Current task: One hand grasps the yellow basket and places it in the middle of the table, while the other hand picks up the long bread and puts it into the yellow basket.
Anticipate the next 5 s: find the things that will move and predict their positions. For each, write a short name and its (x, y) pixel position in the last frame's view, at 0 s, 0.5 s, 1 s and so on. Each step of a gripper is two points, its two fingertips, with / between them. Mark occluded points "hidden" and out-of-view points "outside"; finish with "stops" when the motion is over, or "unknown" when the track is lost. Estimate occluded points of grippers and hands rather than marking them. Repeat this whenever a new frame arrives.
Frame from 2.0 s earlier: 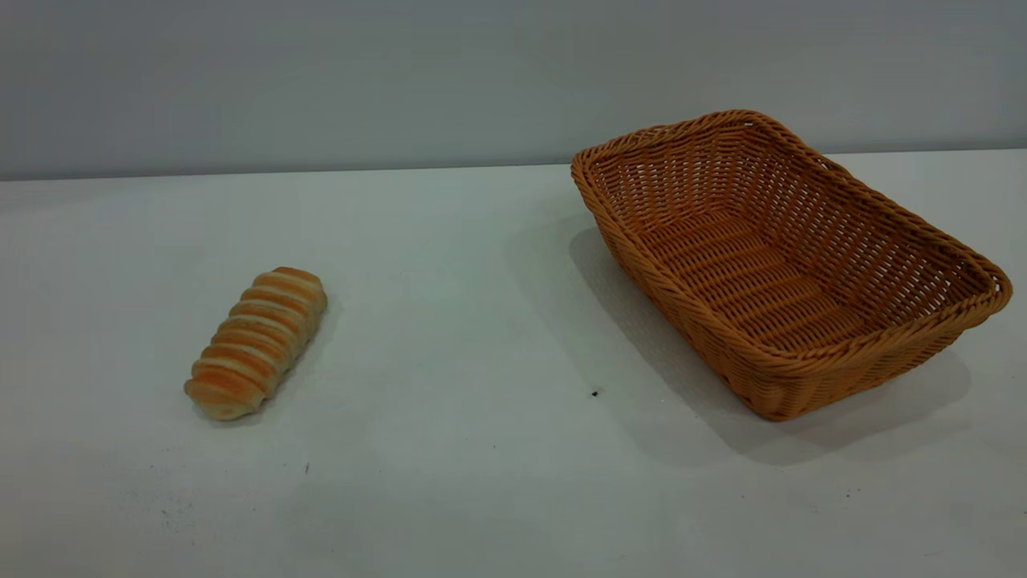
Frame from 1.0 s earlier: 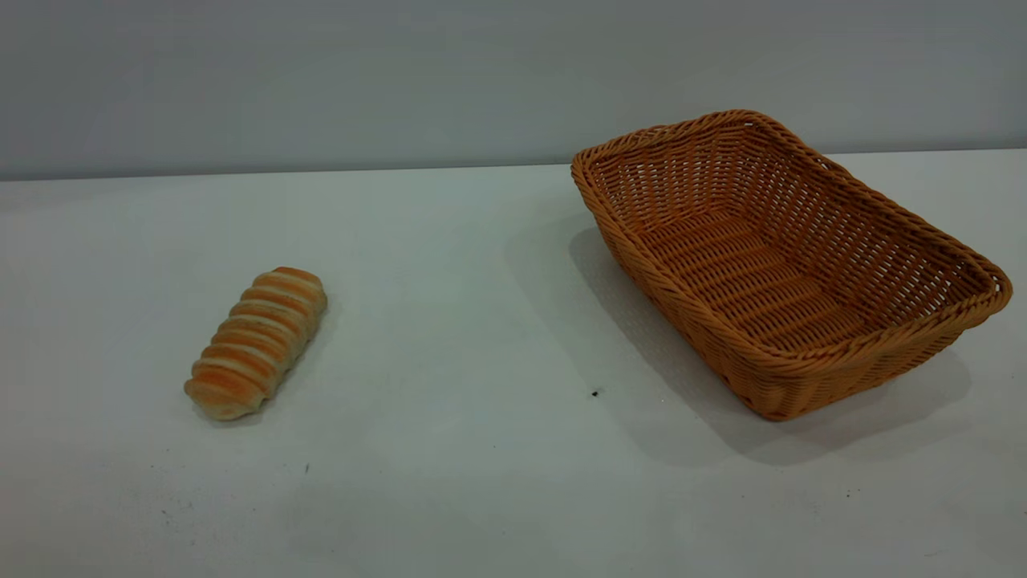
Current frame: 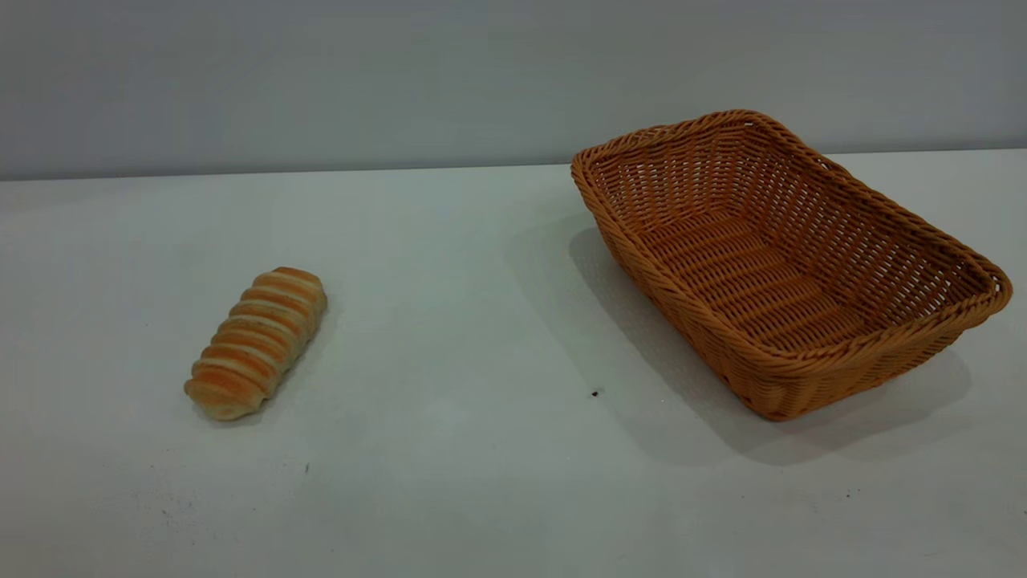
woven wicker basket: (780, 263) (780, 263) (780, 263) (780, 263) (780, 263) (750, 276) (700, 297) (632, 326) (552, 360) stops
right gripper: outside outside outside (910, 239)/(988, 295) (900, 281)/(977, 336) (883, 318)/(949, 354) (864, 329)/(917, 336) (809, 331)/(856, 324) (730, 326)/(777, 315) (699, 284)/(784, 290) (719, 112)/(788, 114)

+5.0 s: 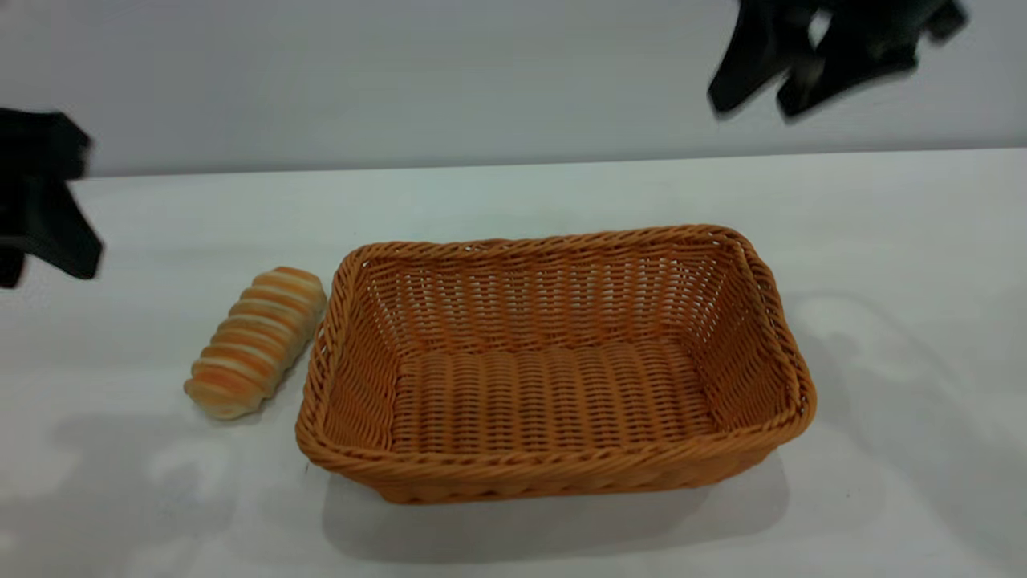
long ridged bread: (257, 342) (257, 342) (257, 342) (276, 258) (296, 174) (315, 90) (404, 188) (496, 294) (536, 340) stops
left gripper: (11, 286)/(90, 276) (136, 298)/(199, 296) (207, 347)/(260, 348) (237, 263)/(279, 258) (267, 180)/(299, 168) (297, 96)/(319, 77) (392, 178)/(411, 162) (490, 266)/(507, 253) (501, 241)/(517, 230) outside outside

